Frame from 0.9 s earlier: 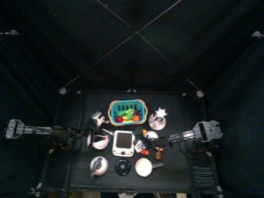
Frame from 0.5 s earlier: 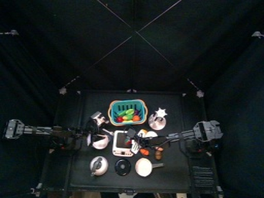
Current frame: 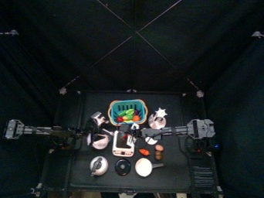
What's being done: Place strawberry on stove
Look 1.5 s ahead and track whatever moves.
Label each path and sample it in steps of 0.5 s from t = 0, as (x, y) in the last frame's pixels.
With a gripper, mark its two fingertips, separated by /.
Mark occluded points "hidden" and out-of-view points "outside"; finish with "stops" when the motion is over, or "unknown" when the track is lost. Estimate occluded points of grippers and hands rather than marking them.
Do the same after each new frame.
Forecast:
red toy strawberry: (125, 137) (123, 141) stops
right gripper: (124, 139)/(124, 135) (121, 143)/(121, 139) stops

